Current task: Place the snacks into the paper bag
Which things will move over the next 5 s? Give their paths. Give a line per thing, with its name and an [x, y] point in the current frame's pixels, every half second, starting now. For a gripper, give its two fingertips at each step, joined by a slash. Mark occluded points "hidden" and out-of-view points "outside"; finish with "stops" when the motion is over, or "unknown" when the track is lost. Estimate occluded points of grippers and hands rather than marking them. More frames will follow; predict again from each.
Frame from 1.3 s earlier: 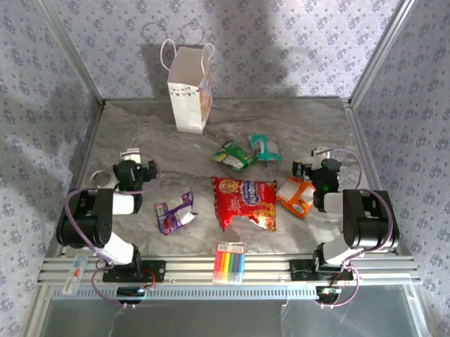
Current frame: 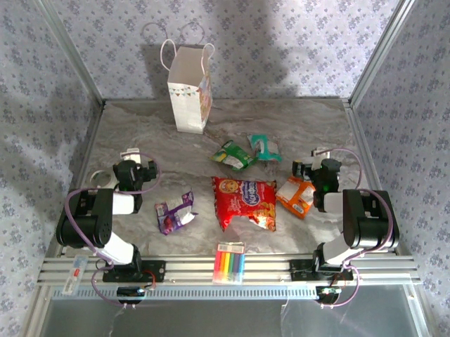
white paper bag: [190, 89] [190, 89] [190, 89] [190, 89] [190, 89] [190, 89] [190, 89] [190, 89] [189, 89] [188, 92] [191, 104]
robot's left gripper: [125, 163]/[149, 160] [128, 159]/[152, 157] [131, 140]/[157, 140] [127, 119]/[152, 114] [142, 97]/[164, 93] [153, 81]/[173, 77] [155, 80]/[172, 75] [162, 76]/[175, 70] [164, 76]/[169, 73] [165, 77]/[165, 77] [165, 87]/[165, 87]
robot's right gripper: [298, 161]/[322, 161] [298, 160]/[323, 160] [297, 146]/[324, 146] [291, 142]/[318, 141] [286, 144]/[313, 142] [282, 147]/[309, 144] [280, 148]/[306, 144] [275, 150]/[301, 145] [273, 151]/[299, 146] [272, 150]/[297, 145] [266, 150]/[291, 144]

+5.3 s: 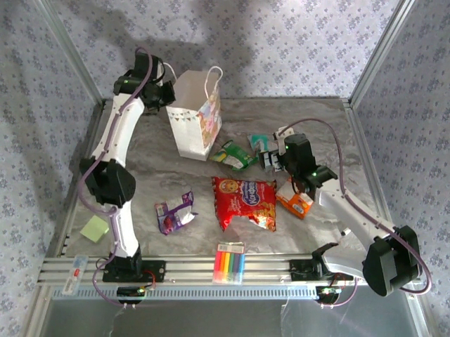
white paper bag: [195, 114] [191, 122] [188, 129] [185, 136] [184, 136] [184, 136] [184, 136] [184, 139] [184, 142] stops
robot's left gripper: [169, 99]/[169, 99] [158, 117]/[158, 116] [159, 129]/[162, 127] [160, 135]/[169, 131] [148, 123]/[163, 116] [144, 121]/[164, 116] [148, 111]/[167, 108] [160, 122]/[170, 121] [167, 124]/[168, 124] [167, 135]/[171, 134] [159, 136]/[171, 133]

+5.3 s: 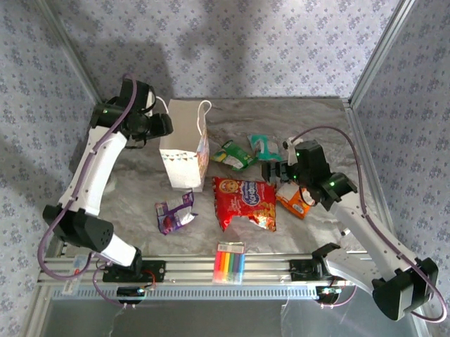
large red snack bag: [245, 201] [245, 201] [245, 201] [245, 201] [245, 201] [244, 201] [247, 200] [250, 197] [254, 193] [256, 188] [258, 184]
robot's left gripper: [151, 133]/[167, 128] [149, 134]/[166, 130] [150, 134]/[167, 130] [150, 135]/[167, 131] [148, 135]/[165, 131] [148, 135]/[165, 132] [148, 139]/[165, 136] [148, 140]/[165, 137] [148, 138]/[164, 135] [146, 134]/[163, 131] [140, 129]/[157, 125]
robot's right gripper: [265, 167]/[290, 163] [261, 190]/[283, 190] [263, 206]/[283, 214] [259, 205]/[277, 215] [254, 204]/[271, 214] [251, 200]/[267, 210] [256, 200]/[263, 204] [263, 198]/[268, 200] [264, 191]/[268, 192] [266, 184]/[269, 185] [263, 177]/[265, 177]

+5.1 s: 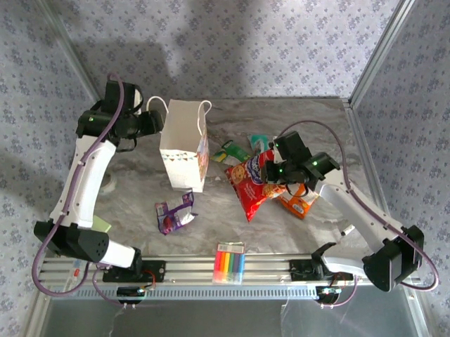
large red snack bag: [259, 183] [261, 167] [259, 144] [247, 124] [212, 107] [192, 86] [184, 95] [195, 102] [202, 110] [203, 110] [201, 115]
robot's left gripper: [140, 127]/[157, 123] [137, 113]/[154, 109] [139, 112]/[155, 108] [151, 119]/[166, 116] [159, 130]/[170, 127] [164, 131]/[172, 129] [167, 130]/[172, 128] [168, 130]/[172, 128] [169, 130]/[170, 129] stops
robot's right gripper: [263, 175]/[265, 175] [268, 159]/[270, 159] [267, 143]/[269, 143] [257, 127]/[260, 127] [224, 108]/[226, 108] [203, 86]/[206, 85] [191, 92]/[193, 92] [200, 96]/[202, 96] [208, 103]/[210, 103] [210, 102]/[212, 103] [208, 109]/[210, 109]

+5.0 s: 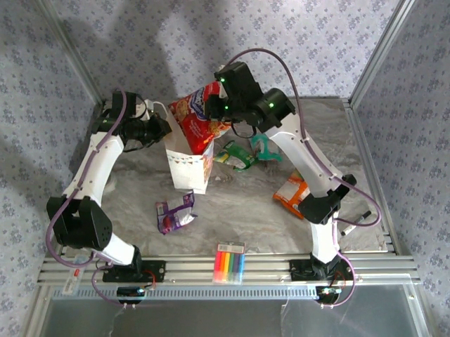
large red snack bag: [201, 115] [201, 118] [202, 118] [203, 118] [203, 118] [202, 121] [202, 125] [198, 130] [191, 137] stops
robot's left gripper: [170, 132]/[171, 131] [170, 131]/[171, 130] [172, 133]/[173, 132] [175, 130]/[176, 129] [172, 123]/[176, 120] [177, 129]/[179, 128] [181, 131]/[183, 130] [177, 135]/[178, 134] [174, 136]/[175, 135] stops
robot's right gripper: [208, 109]/[210, 109] [207, 112]/[209, 112] [206, 109]/[208, 109] [206, 110]/[208, 110] [208, 112]/[210, 112] [204, 114]/[206, 114] [202, 118]/[203, 117] [199, 121]/[201, 120] [196, 121]/[201, 120] [192, 113]/[197, 112] [204, 108]/[212, 106]

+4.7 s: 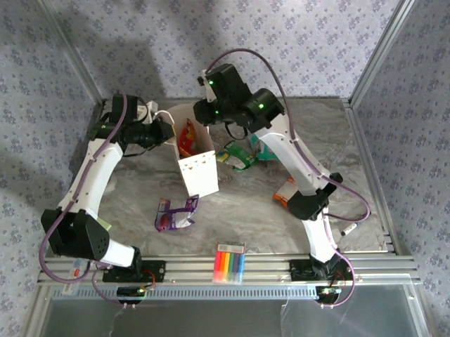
robot's left gripper: [173, 135]/[174, 134] [172, 134]/[173, 133] [172, 132]/[173, 131] [174, 127]/[175, 127] [178, 121]/[180, 121] [179, 121]/[181, 120] [173, 121]/[175, 120] [164, 124]/[170, 123] [161, 129]/[168, 127] [162, 139]/[171, 138] [160, 140]/[169, 138]
robot's right gripper: [198, 112]/[204, 110] [202, 111]/[210, 109] [198, 113]/[208, 112] [204, 115]/[205, 115] [216, 119]/[216, 119] [217, 123]/[218, 123] [213, 126]/[218, 125] [213, 124]/[222, 124] [219, 137]/[232, 135] [220, 179]/[232, 174] [213, 197]/[227, 193]

